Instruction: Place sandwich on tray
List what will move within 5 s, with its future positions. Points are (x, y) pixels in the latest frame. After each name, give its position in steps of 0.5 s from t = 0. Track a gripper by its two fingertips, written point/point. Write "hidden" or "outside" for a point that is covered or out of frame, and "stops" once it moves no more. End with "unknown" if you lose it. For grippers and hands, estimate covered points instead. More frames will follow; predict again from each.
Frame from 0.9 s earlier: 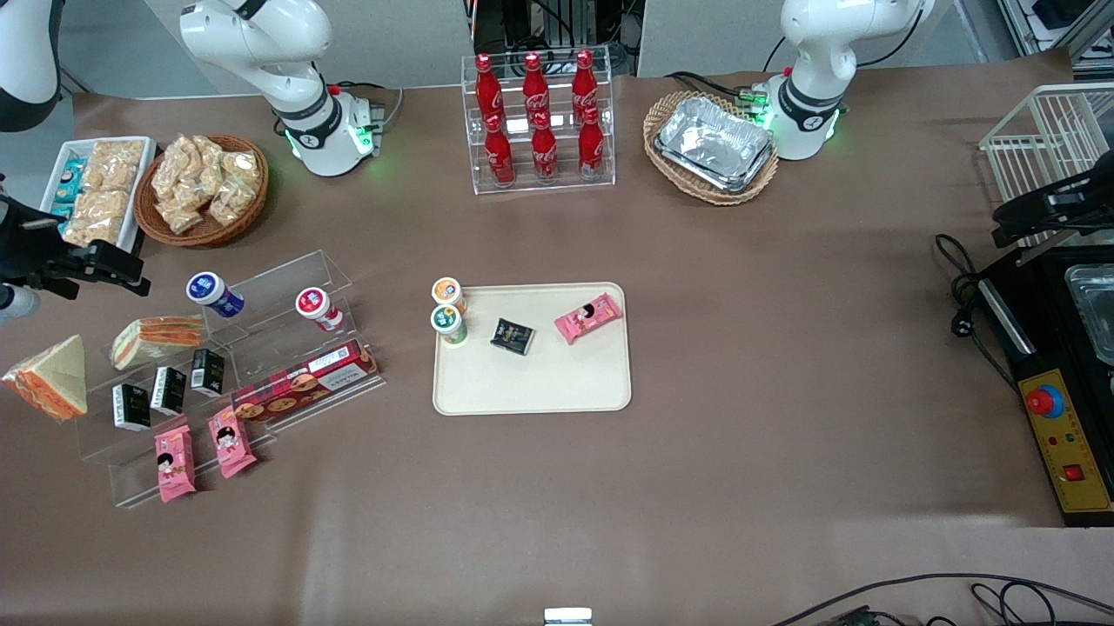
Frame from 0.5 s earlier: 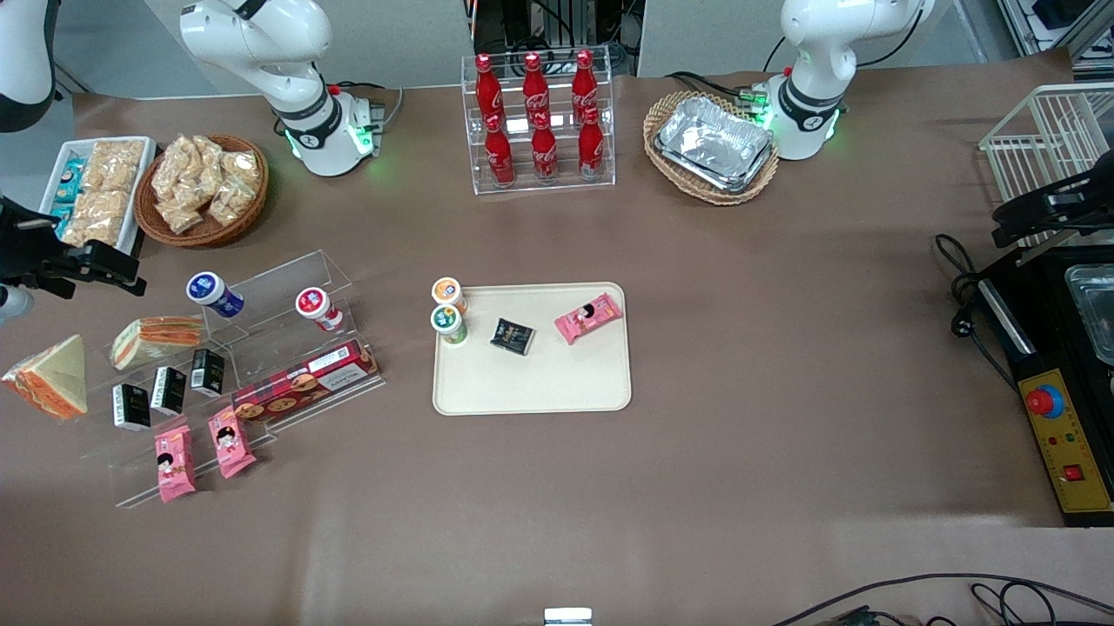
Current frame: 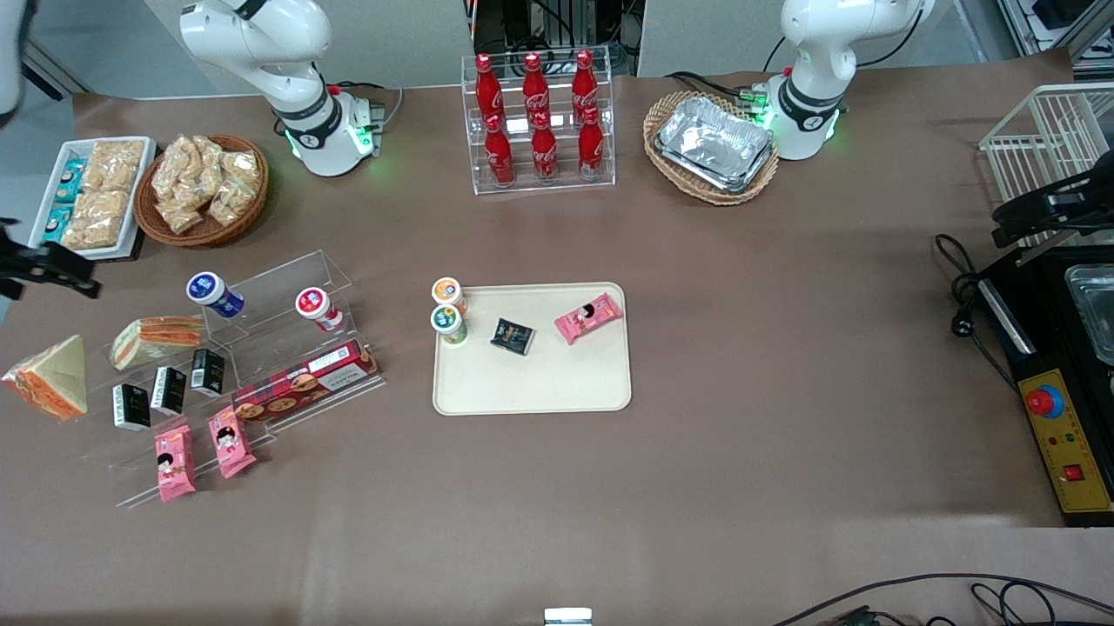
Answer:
triangular sandwich: (50, 377) (50, 377) (50, 377) (50, 377) (51, 377) (52, 377) (34, 363) (61, 327) (215, 310) (374, 336) (460, 366)
black gripper: (101, 290)/(94, 268) outside outside (42, 357)/(33, 337) (68, 370)/(59, 352) (54, 374)/(46, 357) (45, 377)/(38, 360) (77, 323)/(70, 311) (192, 325)/(195, 311) (344, 355)/(352, 343) (423, 385)/(430, 369)

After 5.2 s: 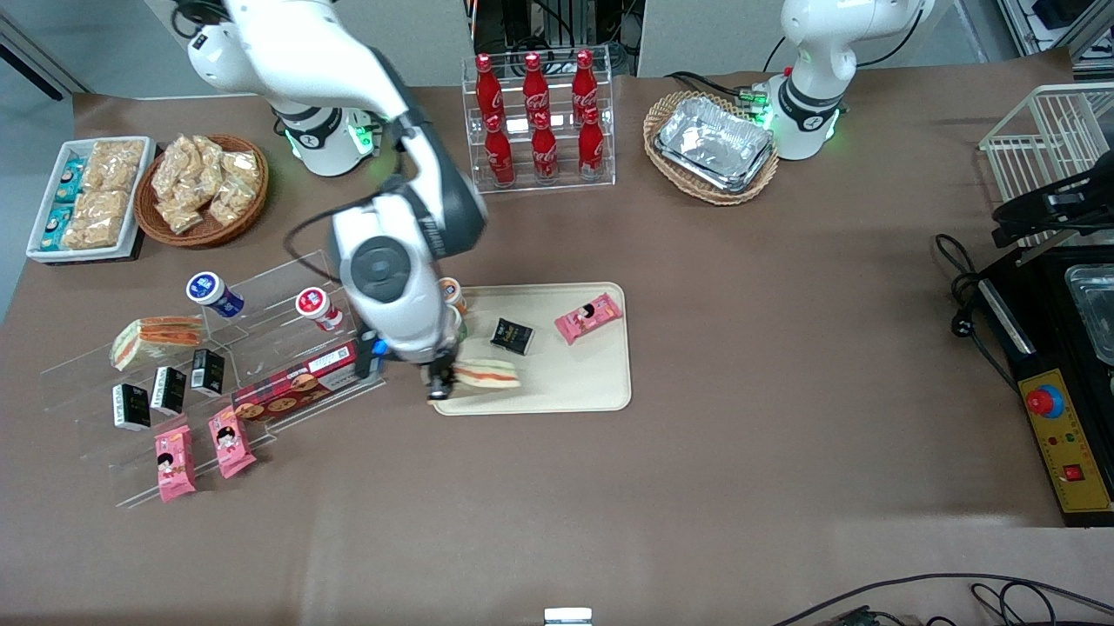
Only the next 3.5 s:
triangular sandwich: (479, 374) (525, 382) (532, 381) stops
black gripper: (440, 393)/(446, 374) (494, 388)/(499, 374) (508, 386)/(512, 372) (512, 387)/(516, 369) (504, 393)/(506, 364) (444, 382)/(437, 358) (325, 385)/(313, 362) (221, 364)/(219, 341)

